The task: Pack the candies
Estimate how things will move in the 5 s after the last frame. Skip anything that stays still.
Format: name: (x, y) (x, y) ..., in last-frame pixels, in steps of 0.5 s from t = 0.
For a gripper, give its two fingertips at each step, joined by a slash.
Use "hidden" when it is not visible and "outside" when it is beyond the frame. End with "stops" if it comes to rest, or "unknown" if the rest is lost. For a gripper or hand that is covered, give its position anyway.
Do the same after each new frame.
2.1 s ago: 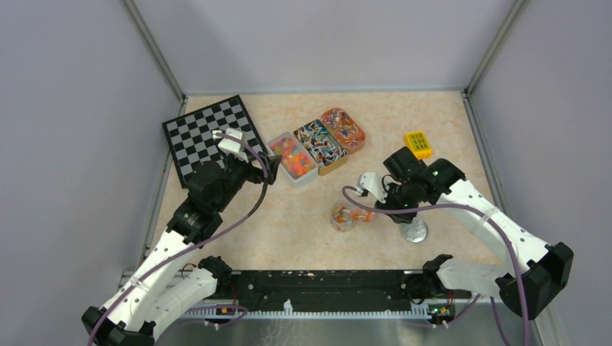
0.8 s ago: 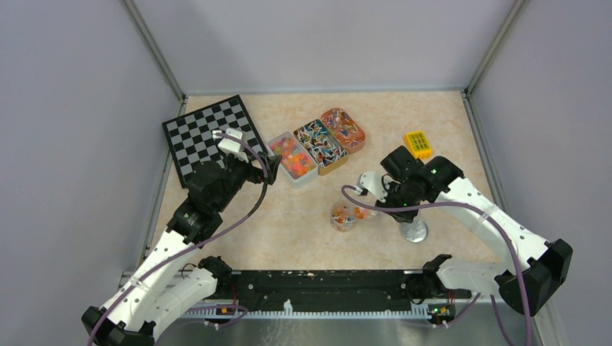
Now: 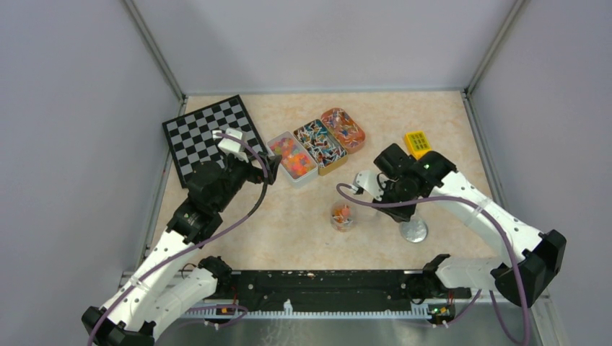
clear plastic scoop: (370, 207) (363, 198) (343, 183) (325, 170) (324, 164) (325, 168) (327, 173) (325, 171) (331, 163) (354, 145) (357, 134)
robot's left gripper: (253, 146)/(280, 155) (253, 146)/(280, 155) (260, 147)/(286, 158) (282, 156)/(301, 168) (271, 152)/(294, 163) (285, 143)/(302, 147) (303, 164)/(310, 165) (303, 171)/(310, 172) (265, 147)/(290, 152) (249, 155)/(276, 163) (248, 155)/(275, 164)
robot's right gripper: (397, 219)/(399, 212) (397, 216)/(399, 209) (373, 198)/(376, 192) (359, 189)/(362, 182) (357, 185)/(360, 178) (358, 188)/(360, 182) (355, 186)/(358, 179) (347, 181)/(350, 174) (350, 170)/(354, 164) (369, 141)/(375, 137) (364, 132)/(369, 128)

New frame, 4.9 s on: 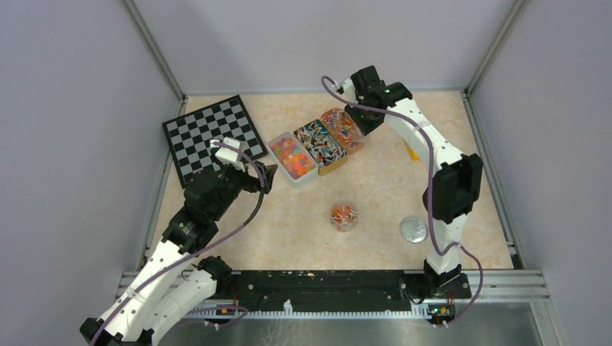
clear plastic scoop: (358, 134) (354, 134) (352, 139) (352, 139) (351, 140) (351, 141) (351, 140) (351, 137) (349, 134) (345, 149) (345, 171)
robot's right gripper: (364, 132)/(369, 128) (362, 134)/(367, 130) (367, 145)/(372, 141) (365, 147)/(370, 144) (364, 148)/(369, 145) (366, 152)/(370, 149) (366, 155)/(370, 151) (365, 155)/(370, 151) (367, 148)/(371, 144) (369, 158)/(372, 153) (372, 179)/(373, 172)

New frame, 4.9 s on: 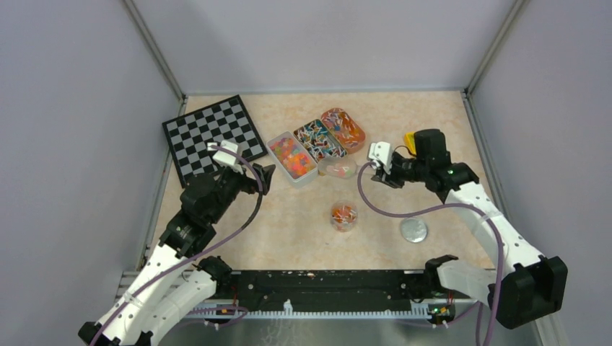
clear plastic scoop: (344, 169) (350, 190) (358, 198) (366, 204) (370, 203) (375, 202) (372, 202) (369, 202) (365, 198) (346, 169) (344, 148)
robot's right gripper: (372, 177)/(373, 170) (380, 196)/(381, 189) (389, 205)/(389, 198) (393, 210)/(394, 203) (397, 210)/(397, 204) (401, 207)/(402, 200) (402, 208)/(403, 201) (394, 208)/(394, 201) (391, 207)/(392, 201) (378, 181)/(380, 174) (366, 150)/(370, 145)

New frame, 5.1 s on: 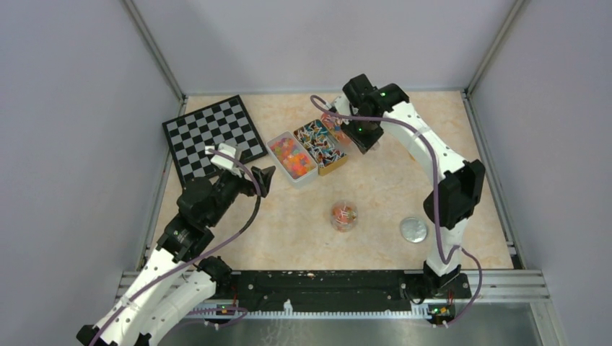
clear plastic scoop: (346, 143) (339, 146) (334, 145) (333, 146) (337, 145) (338, 148) (342, 170) (362, 199) (371, 214) stops
robot's right gripper: (364, 151)/(368, 146) (353, 152)/(357, 148) (348, 152)/(352, 148) (346, 160)/(350, 157) (355, 161)/(360, 157) (362, 161)/(366, 157) (379, 184)/(381, 177) (395, 208)/(396, 200) (404, 218)/(404, 211) (408, 217)/(408, 210) (410, 215)/(411, 208)

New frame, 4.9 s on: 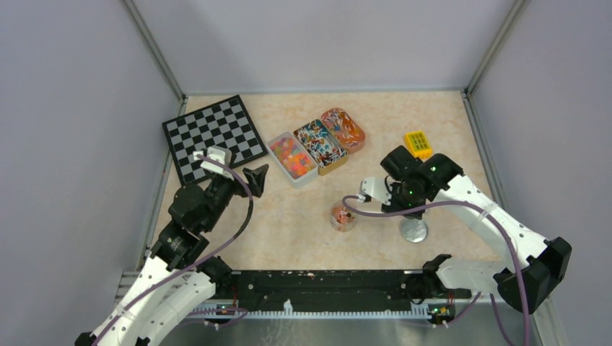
clear plastic scoop: (369, 211) (373, 192) (386, 153) stops
robot's right gripper: (410, 215)/(410, 208) (411, 194)/(413, 187) (415, 161)/(420, 157) (395, 156)/(400, 153) (393, 162)/(399, 160) (391, 169)/(406, 163) (401, 161)/(419, 162) (411, 202)/(417, 207) (411, 214)/(414, 219) (407, 216)/(410, 220) (407, 217)/(408, 218)

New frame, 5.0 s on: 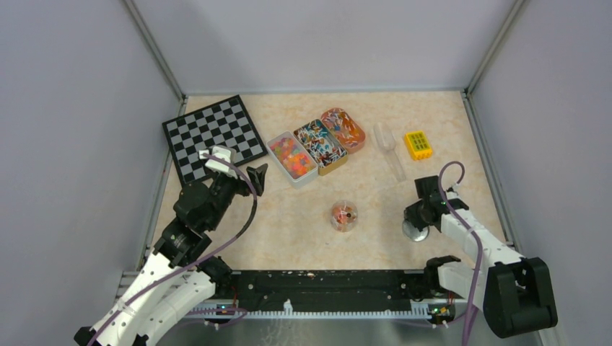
round silver lid: (415, 227) (411, 226) (375, 196) (359, 194) (348, 207) (347, 210) (344, 209) (350, 208) (366, 201) stops
robot's left gripper: (237, 155)/(266, 164) (237, 155)/(266, 164) (250, 158)/(278, 168) (297, 178)/(311, 183) (314, 196)/(324, 197) (323, 202)/(331, 205) (326, 209)/(334, 211) (327, 208)/(336, 211) (324, 205)/(334, 208) (317, 194)/(329, 199) (309, 192)/(322, 197)
robot's right gripper: (407, 217)/(408, 218) (405, 215)/(405, 216) (372, 189)/(372, 189) (356, 192)/(356, 192) (348, 204)/(348, 204) (351, 207)/(351, 207) (358, 212)/(359, 212) (360, 216)/(361, 216) (362, 205)/(373, 207) (362, 198)/(384, 196) (357, 202)/(380, 198)

